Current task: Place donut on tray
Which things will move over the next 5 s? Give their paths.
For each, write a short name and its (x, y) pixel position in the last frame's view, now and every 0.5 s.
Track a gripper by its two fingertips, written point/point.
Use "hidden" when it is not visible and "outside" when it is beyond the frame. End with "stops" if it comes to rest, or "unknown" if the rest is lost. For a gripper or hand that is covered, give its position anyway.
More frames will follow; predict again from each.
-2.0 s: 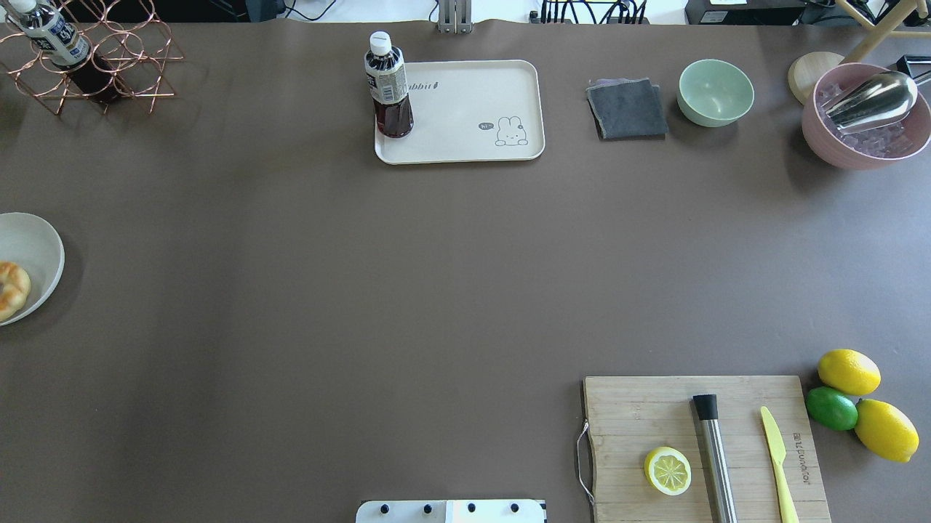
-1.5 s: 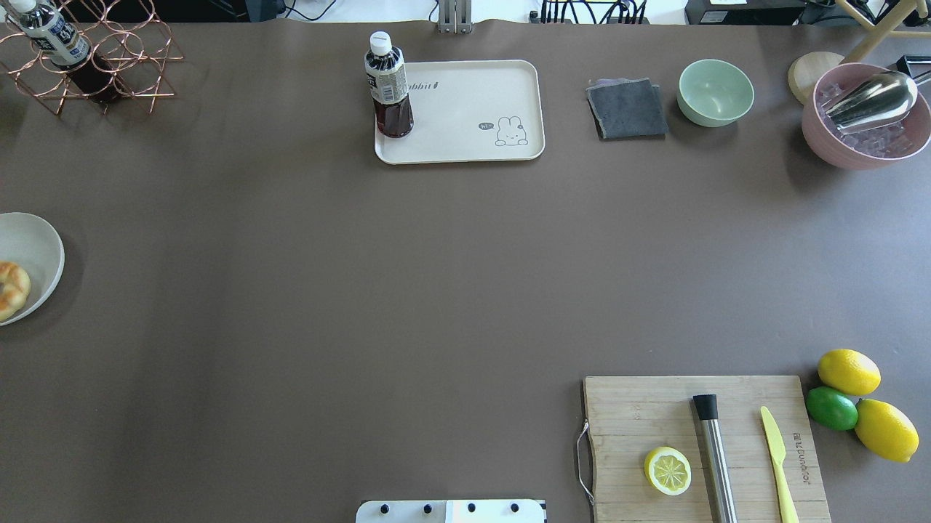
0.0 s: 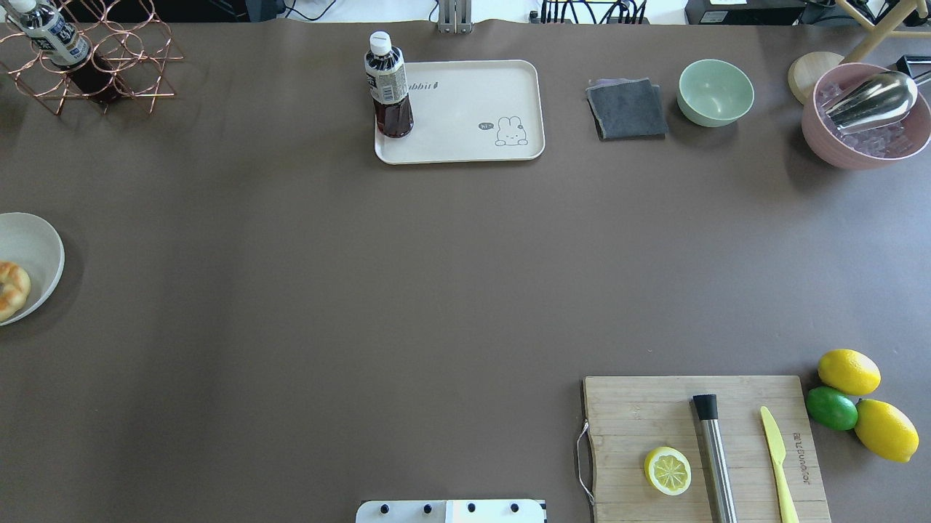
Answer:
white plate: (0, 270) (0, 270) (0, 270) (0, 270) (0, 270) (0, 270) (0, 270) (0, 270) (0, 270) (21, 256) (53, 235)
golden twisted donut: (0, 291) (0, 291) (0, 291) (0, 291) (0, 291) (0, 291) (0, 291) (0, 291) (0, 291) (21, 277) (52, 257)

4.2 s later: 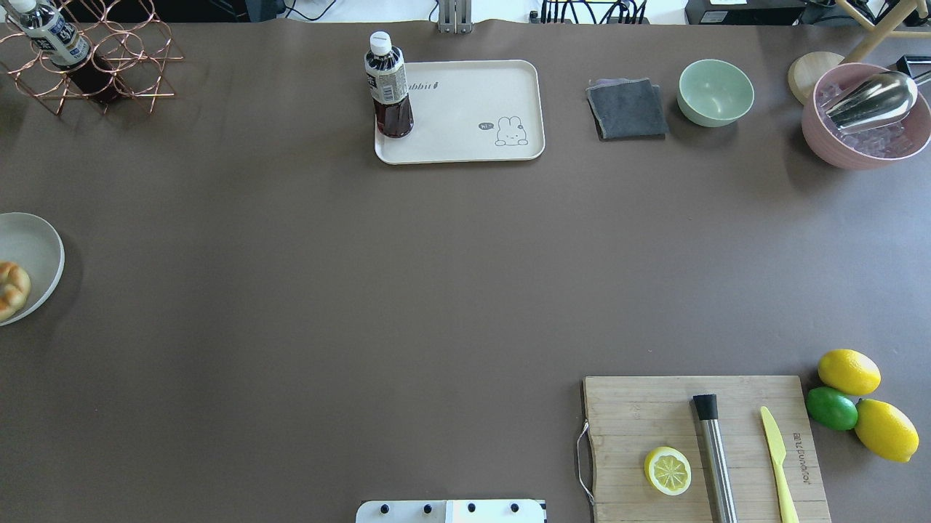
white plate: (0, 270) (32, 249) (64, 228) (159, 227) (266, 228) (400, 246) (465, 251) (487, 256) (493, 258) (495, 258) (499, 242)
golden twisted donut: (0, 291) (31, 270) (62, 250) (157, 248) (263, 248) (399, 263) (464, 268) (486, 274) (491, 275) (494, 276) (497, 259)
robot's left gripper: outside outside (8, 235)/(9, 235) (90, 231)/(91, 230) (192, 234)/(194, 234) (332, 258)/(334, 258) (398, 267)/(400, 266) (419, 275)/(420, 274) stops
robot's right gripper: outside outside outside (923, 212)/outside (823, 209)/(875, 217) (688, 219)/(744, 235) (582, 241)/(640, 260) (538, 259)/(595, 276) (542, 263)/(579, 274) (554, 263)/(568, 268) (561, 263)/(562, 264)

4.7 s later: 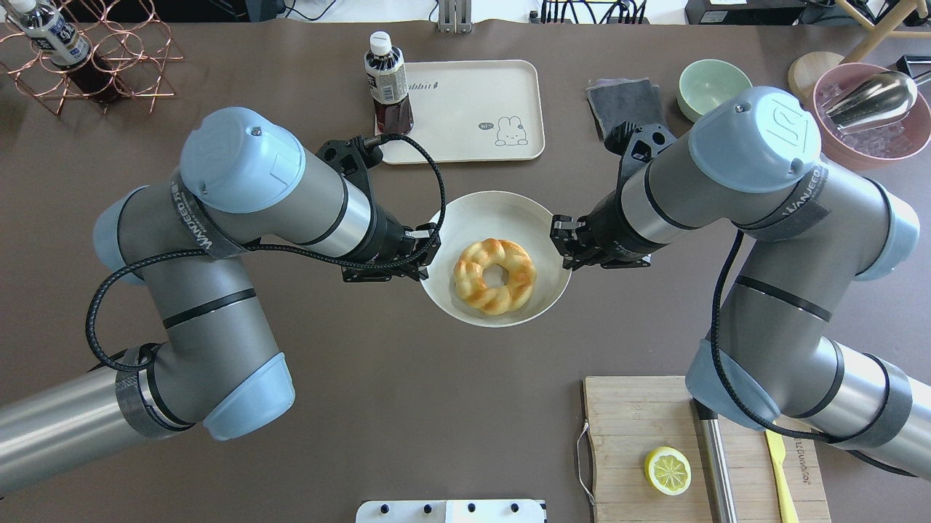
white plate: (496, 259) (501, 231) (507, 203) (505, 160) (484, 103) stops
golden twisted donut: (495, 276) (499, 247) (504, 218) (502, 173) (478, 114) (474, 102) stops
robot's left gripper: (424, 275)/(426, 274) (418, 276)/(431, 271) (376, 275)/(428, 254) (358, 276)/(415, 252) (359, 280)/(416, 255) (358, 281)/(414, 257) (357, 281)/(414, 257) (340, 259)/(396, 235) (201, 199)/(262, 192) outside/(43, 186) outside
robot's right gripper: (560, 264)/(563, 264) (560, 263)/(562, 263) (562, 251)/(563, 252) (558, 187)/(559, 188) (524, 133)/(525, 134) (512, 123)/(513, 124) (499, 105)/(515, 122) (518, 84)/(553, 122) (638, 101)/(677, 137) (844, 168)/(889, 186) outside

